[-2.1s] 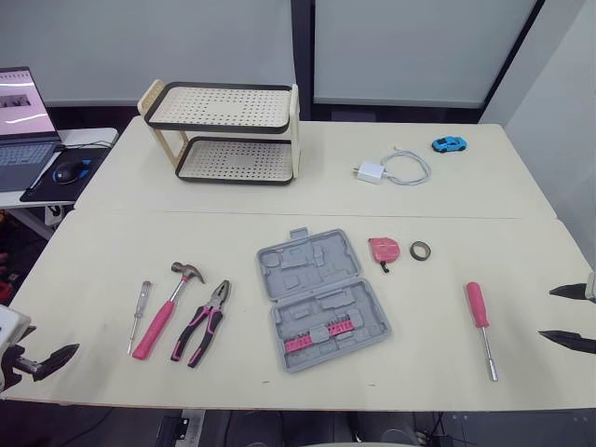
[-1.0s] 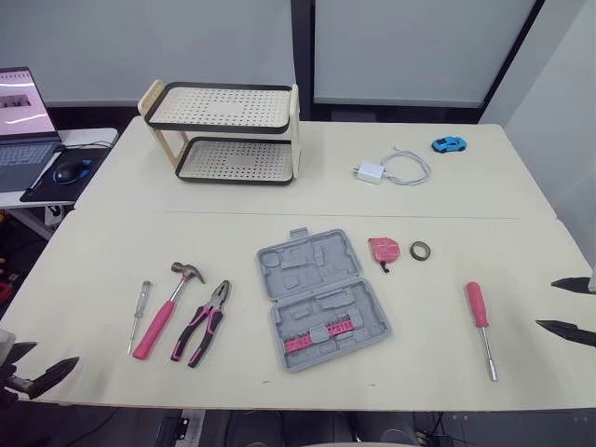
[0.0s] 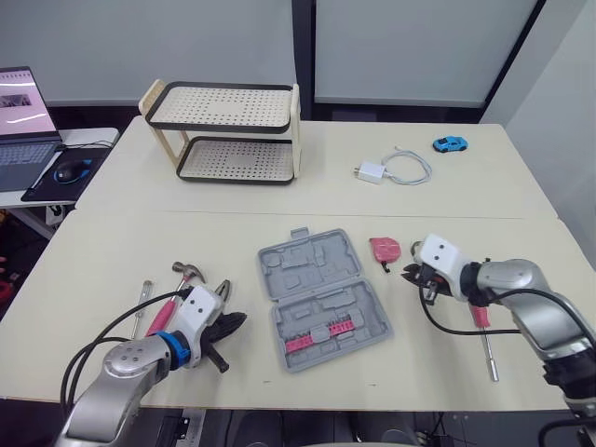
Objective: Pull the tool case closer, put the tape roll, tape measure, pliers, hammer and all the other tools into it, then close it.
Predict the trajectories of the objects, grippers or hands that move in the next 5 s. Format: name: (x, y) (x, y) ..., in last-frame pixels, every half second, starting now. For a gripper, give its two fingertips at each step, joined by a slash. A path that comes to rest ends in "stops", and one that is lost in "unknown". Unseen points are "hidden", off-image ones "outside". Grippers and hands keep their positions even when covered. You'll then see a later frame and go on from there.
grey plastic tool case: (323, 300) (323, 300) (324, 302) (325, 304) (330, 312) (332, 328) (332, 342) (333, 352) (332, 358) stops
left gripper: (244, 314)/(247, 317) (260, 308)/(263, 311) (268, 306)/(270, 308) (276, 303)/(277, 305) (282, 305)/(283, 307) (285, 316)/(285, 318) (285, 330)/(286, 332) (283, 340)/(284, 342) (282, 345)/(283, 346) (282, 345)/(283, 346) (271, 339)/(271, 341)
right gripper: (403, 268)/(400, 275) (376, 271)/(375, 274) (370, 276)/(369, 279) (364, 282)/(363, 284) (370, 298)/(369, 300) (377, 319)/(376, 321) (379, 332)/(378, 334) (379, 340)/(378, 342) (380, 347)/(379, 349) (380, 347)/(379, 349) (393, 339)/(393, 341)

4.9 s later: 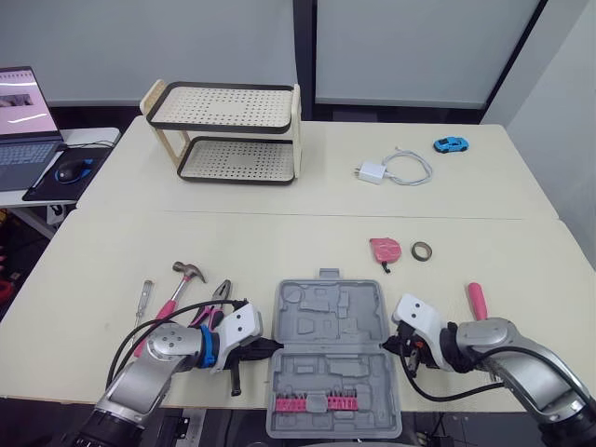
black tape roll: (421, 250) (421, 250) (421, 250) (421, 250) (421, 250) (421, 250) (421, 250) (421, 250) (394, 255) (339, 270) (301, 282)
left gripper: (283, 345)/(284, 346) (220, 315)/(221, 319) (111, 335)/(132, 340) (71, 332)/(107, 345) (135, 300)/(162, 327) (250, 260)/(262, 305) (283, 255)/(290, 305) (288, 257)/(295, 308) (267, 266)/(273, 316) (233, 282)/(237, 331) (226, 290)/(230, 339)
right gripper: (382, 344)/(381, 345) (440, 320)/(439, 323) (521, 303)/(511, 312) (551, 290)/(530, 313) (512, 272)/(487, 301) (441, 249)/(421, 272) (421, 245)/(404, 265) (418, 248)/(410, 259) (391, 257)/(388, 263) (336, 273)/(332, 279) (299, 284)/(295, 291)

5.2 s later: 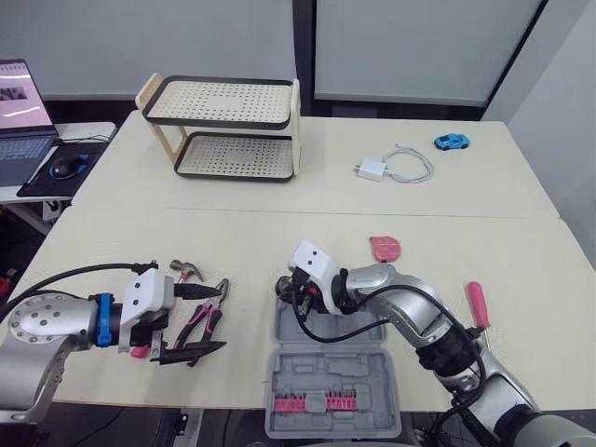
left gripper: (223, 293)/(227, 343) (224, 288)/(229, 337) (224, 283)/(231, 333) (224, 283)/(231, 332) (224, 283)/(231, 332) (225, 283)/(232, 330) (223, 284)/(232, 331) (194, 279)/(212, 319) (111, 291)/(145, 316) (93, 323)/(129, 343) (113, 315)/(148, 336)
right gripper: (285, 289)/(280, 295) (288, 292)/(283, 298) (289, 292)/(284, 299) (286, 288)/(282, 299) (283, 284)/(281, 300) (284, 286)/(282, 300) (284, 282)/(282, 294) (309, 257)/(305, 268) (437, 252)/(430, 261) (513, 310)/(501, 326) (505, 303)/(487, 326)

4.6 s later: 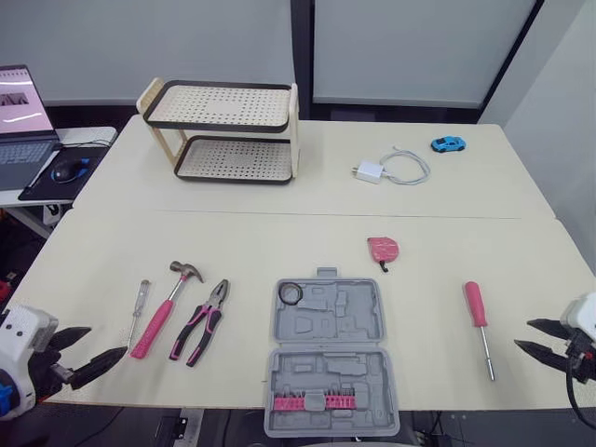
pink tape measure: (385, 250) (385, 250) (385, 250) (385, 250) (385, 250) (385, 250) (397, 261) (414, 308) (430, 349) (431, 364) (429, 371)
left gripper: (92, 329)/(128, 347) (118, 312)/(153, 333) (144, 295)/(177, 318) (192, 287)/(215, 321) (239, 278)/(253, 323) (251, 276)/(263, 322) (266, 276)/(274, 325) (278, 288)/(282, 341) (282, 305)/(280, 362) (287, 325)/(279, 388) (293, 343)/(279, 410)
right gripper: (526, 322)/(513, 340) (500, 298)/(481, 323) (474, 275)/(448, 306) (433, 270)/(415, 290) (393, 265)/(382, 274) (386, 264)/(381, 267) (407, 273)/(402, 277) (418, 326)/(413, 329) (441, 371)/(436, 375) (439, 388)/(434, 393) (430, 397)/(425, 402)

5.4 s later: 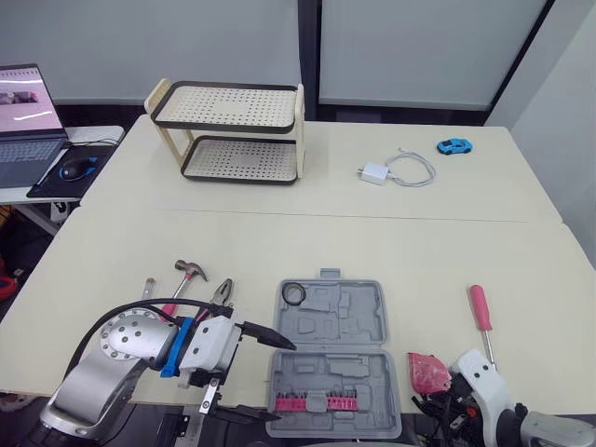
pink tape measure: (428, 374) (429, 375) (430, 376) (430, 376) (430, 375) (425, 358) (404, 311) (374, 299) (372, 301) (367, 298) (366, 298)
left gripper: (297, 348)/(282, 417) (299, 345)/(286, 413) (304, 350)/(292, 420) (306, 353)/(293, 425) (305, 352)/(293, 424) (301, 337)/(291, 404) (281, 301)/(282, 355) (278, 294)/(280, 345) (287, 291)/(289, 345) stops
right gripper: (426, 397)/(418, 405) (448, 361)/(441, 405) (439, 351)/(449, 405) (427, 348)/(435, 399) (427, 349)/(434, 397) (422, 339)/(426, 378) (404, 292)/(405, 330) (376, 284)/(376, 315) (373, 286)/(374, 316) (369, 283)/(370, 313) (370, 279)/(371, 314)

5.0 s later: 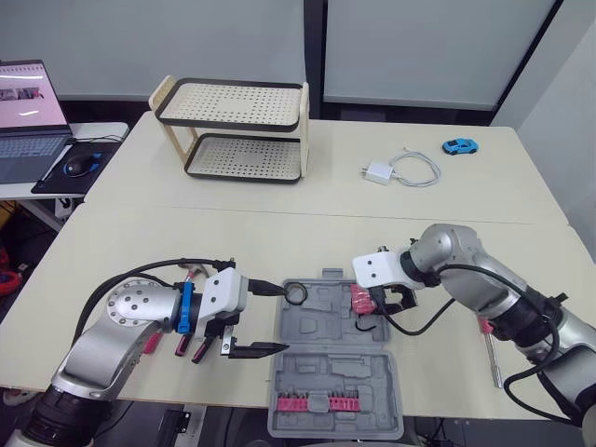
left gripper: (289, 292)/(291, 346) (288, 292)/(290, 346) (286, 292)/(289, 345) (289, 288)/(291, 341) (288, 288)/(290, 341) (283, 288)/(286, 340) (252, 273)/(262, 317) (108, 272)/(144, 289) (72, 333)/(110, 344) (78, 332)/(116, 345) (85, 324)/(123, 338)
right gripper: (370, 279)/(371, 314) (367, 285)/(368, 310) (363, 290)/(364, 306) (363, 292)/(364, 302) (364, 292)/(364, 301) (364, 293)/(363, 302) (374, 287)/(373, 297) (456, 277)/(452, 286) (550, 325)/(533, 356) (547, 313)/(528, 352) (534, 297)/(515, 338)

